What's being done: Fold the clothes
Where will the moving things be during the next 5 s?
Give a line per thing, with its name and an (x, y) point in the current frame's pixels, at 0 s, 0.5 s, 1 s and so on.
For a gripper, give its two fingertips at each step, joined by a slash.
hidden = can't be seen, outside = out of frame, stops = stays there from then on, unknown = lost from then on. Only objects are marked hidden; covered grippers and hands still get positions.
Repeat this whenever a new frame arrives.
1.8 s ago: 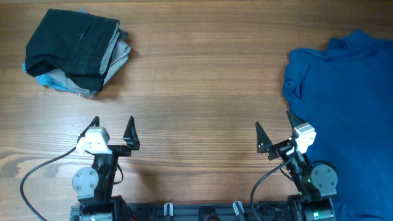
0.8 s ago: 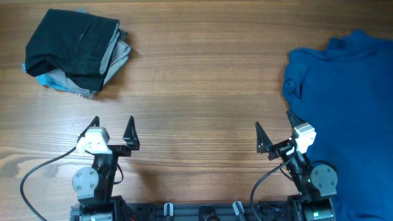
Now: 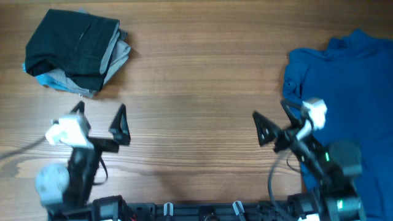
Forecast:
blue T-shirt: (353, 123) (353, 123) (357, 121) (293, 124) (219, 125) (207, 114) (200, 105) (196, 98) (193, 93) (196, 96) (200, 98)
stack of folded clothes: (76, 52) (76, 52) (76, 52) (76, 52) (76, 52) (76, 52) (73, 52) (67, 51) (64, 50) stops
robot's left gripper: (84, 102)/(122, 105) (99, 91)/(129, 85) (100, 92)/(129, 85) (72, 86)/(106, 76) (106, 75)/(131, 75) (187, 83)/(187, 83) (124, 51)/(125, 50) (145, 71)/(155, 71) (152, 60)/(166, 62) (141, 60)/(149, 60) (152, 65)/(154, 65)
robot's right gripper: (251, 114)/(278, 102) (279, 48)/(302, 55) (295, 80)/(296, 81) (235, 44)/(238, 43) (243, 50)/(273, 51) (255, 58)/(283, 65) (255, 73)/(267, 76) (246, 49)/(246, 49) (273, 58)/(286, 63) (286, 133)/(286, 133) (282, 64)/(283, 65)

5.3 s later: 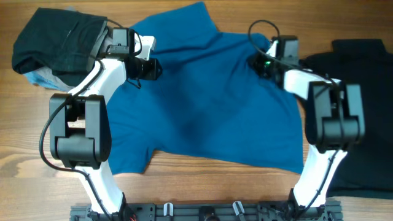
blue T-shirt: (200, 98) (198, 97) (199, 94) (201, 90) (203, 92) (211, 94) (222, 96) (223, 97) (221, 96) stops
robot's left gripper: (155, 69)/(163, 70) (164, 70)/(166, 70) (139, 64)/(159, 64) (129, 68)/(146, 67) (110, 82)/(135, 78) (131, 79)/(135, 78) (123, 78)/(140, 74) (131, 69)/(132, 69) (133, 89)/(138, 88) (106, 72)/(107, 71) (138, 78)/(145, 78)
robot's right gripper: (246, 55)/(246, 55) (273, 63)/(276, 65) (294, 67)/(294, 67) (283, 99)/(283, 99) (291, 136)/(293, 137) (264, 116)/(265, 117) (302, 126)/(302, 126) (302, 126)/(302, 126) (301, 125)/(302, 126) (299, 109)/(305, 114) (295, 89)/(297, 90)

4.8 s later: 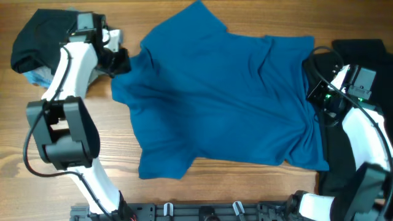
blue T-shirt: (219, 96) (219, 96) (219, 95) (222, 85) (222, 85) (220, 84) (224, 85) (225, 85) (224, 87) (223, 91) (223, 91)
robot's left gripper: (124, 70)/(130, 69) (137, 76)/(146, 75) (135, 72)/(148, 72) (134, 65)/(149, 65) (144, 53)/(144, 53) (127, 39)/(132, 38) (134, 71)/(140, 70) (135, 91)/(137, 90) (150, 141)/(150, 141) (118, 128)/(119, 127) (129, 89)/(131, 89)
robot's right gripper: (309, 91)/(311, 93) (289, 78)/(289, 78) (285, 79)/(286, 79) (308, 64)/(315, 69) (272, 74)/(282, 78) (295, 82)/(298, 83) (330, 89)/(330, 89) (315, 92)/(322, 97) (307, 96)/(315, 101) (302, 142)/(303, 142) (318, 88)/(319, 89)

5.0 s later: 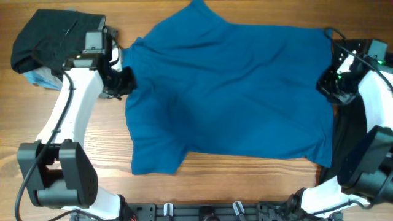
blue T-shirt: (223, 91) (223, 91) (223, 88) (223, 87) (227, 83) (228, 82) (227, 83) (226, 83) stops
robot's left gripper: (129, 89)/(131, 89) (135, 71)/(149, 69) (152, 55)/(152, 55) (139, 57)/(149, 55) (119, 75)/(144, 71) (132, 96)/(141, 95) (117, 110)/(129, 106) (133, 66)/(133, 65) (124, 64)/(124, 64) (123, 59)/(129, 56) (110, 89)/(127, 84)
robot's right gripper: (318, 88)/(319, 89) (319, 78)/(319, 79) (294, 75)/(298, 77) (296, 81)/(296, 81) (310, 62)/(316, 65) (297, 64)/(307, 69) (287, 76)/(299, 82) (289, 86)/(298, 90) (289, 90)/(297, 94) (326, 97)/(332, 103) (325, 93)/(339, 105)

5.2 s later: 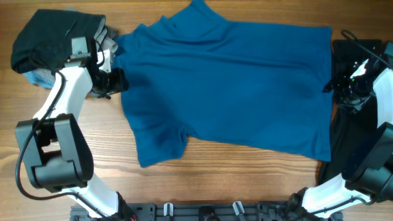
blue T-shirt: (223, 83) (223, 83) (223, 83) (222, 83) (221, 84) (221, 84) (215, 78) (209, 72) (204, 79) (196, 94) (194, 96)
robot's left gripper: (114, 89)/(128, 85) (118, 90)/(131, 89) (127, 89)/(127, 89) (121, 91)/(121, 91) (118, 92)/(118, 92) (118, 91)/(118, 91) (118, 91)/(118, 91) (112, 82)/(112, 82) (41, 60)/(41, 60) outside outside
robot's right gripper: (323, 91)/(338, 104) (321, 91)/(336, 104) (321, 91)/(336, 104) (322, 90)/(336, 102) (316, 103)/(332, 113) (320, 107)/(325, 110) (316, 111)/(326, 117) (325, 103)/(325, 104) (371, 62)/(371, 62) outside outside

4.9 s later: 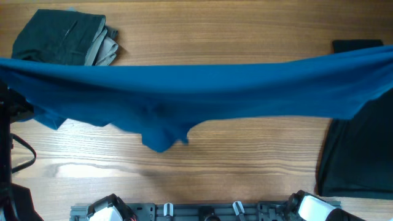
blue T-shirt: (193, 94) (196, 107) (205, 98) (215, 88) (215, 88) (215, 88) (215, 88) (213, 90) (209, 93) stops
robot's left gripper: outside outside (109, 22)/(109, 22) (121, 30)/(134, 29) (113, 77)/(131, 74) (125, 108)/(139, 105) (127, 109)/(138, 106) (126, 124)/(126, 124) (119, 124)/(120, 124) (113, 117)/(119, 115) (138, 75)/(139, 75)
robot's right gripper: outside outside (330, 41)/(330, 41) (304, 36)/(319, 43) (326, 61)/(342, 73) (325, 66)/(340, 76) (319, 88)/(337, 101) (299, 109)/(315, 124) (310, 130)/(321, 140) (299, 116)/(299, 116) (328, 104)/(331, 108)

